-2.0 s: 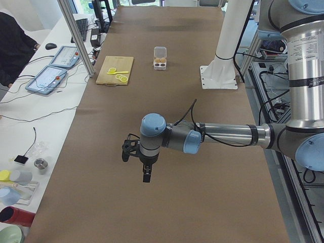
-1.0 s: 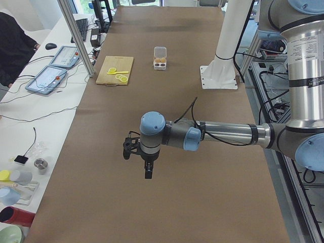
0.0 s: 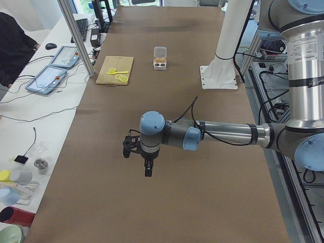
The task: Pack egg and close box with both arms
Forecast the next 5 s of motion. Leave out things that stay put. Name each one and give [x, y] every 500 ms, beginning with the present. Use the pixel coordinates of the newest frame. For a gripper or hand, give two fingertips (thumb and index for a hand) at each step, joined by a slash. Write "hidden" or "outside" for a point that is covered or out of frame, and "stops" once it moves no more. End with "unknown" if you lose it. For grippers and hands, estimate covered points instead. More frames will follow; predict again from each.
robot's left gripper: [148, 174]/[149, 156] [147, 174]/[149, 156] [145, 171]/[147, 153] [133, 151]/[136, 135] [137, 128]/[137, 113] [142, 124]/[141, 112] [146, 124]/[145, 114] [148, 126]/[148, 118] [149, 128]/[148, 120] [150, 131]/[150, 122] [150, 132]/[150, 124]

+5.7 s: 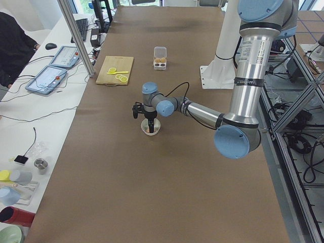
human hand on the left: [12, 84]/[10, 88] [12, 84]/[10, 88] [12, 84]/[10, 88] [12, 84]/[10, 88] [12, 83]/[11, 87] [13, 83]/[11, 86] [14, 81]/[12, 85] [15, 80]/[13, 84] [17, 78]/[14, 82] stops

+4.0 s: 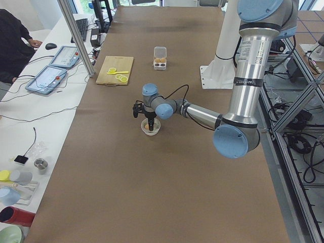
brown egg: [149, 127] [149, 126] [148, 126] [147, 113] [146, 95] [145, 78] [147, 69] [152, 65] [156, 62] stops
robot's left gripper: [151, 130]/[151, 124] [151, 131]/[151, 124] [150, 130]/[150, 124] [153, 127]/[153, 121] [149, 112]/[149, 106] [141, 82]/[141, 77] [155, 69]/[154, 64] [158, 66]/[158, 61] [159, 64]/[159, 58] [160, 64]/[160, 59] [161, 64]/[161, 58]

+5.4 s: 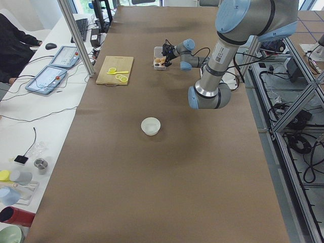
robot's left gripper: [162, 64]/[162, 54] [153, 64]/[153, 54] [139, 67]/[138, 57] [135, 68]/[135, 57] [135, 68]/[135, 57] [135, 67]/[135, 56] [135, 68]/[134, 57] [134, 69]/[134, 58] [134, 74]/[134, 63] [127, 90]/[128, 79] [121, 121]/[124, 108]
robot's right gripper: outside [159, 0]/outside [154, 9]/[155, 6] [155, 27]/[156, 26] [159, 42]/[159, 42] [162, 47]/[162, 47] [164, 51]/[164, 51] [161, 57]/[161, 57] [157, 53]/[157, 53] [143, 30]/[145, 29] [145, 12]/[145, 7]

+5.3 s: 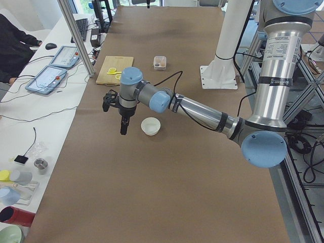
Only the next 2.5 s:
robot's left gripper: [124, 136]/[126, 122] [126, 163]/[128, 147] [134, 176]/[135, 157] [137, 179]/[137, 161] stops
robot's right gripper: [150, 8]/[150, 3] [155, 2]/outside outside stops

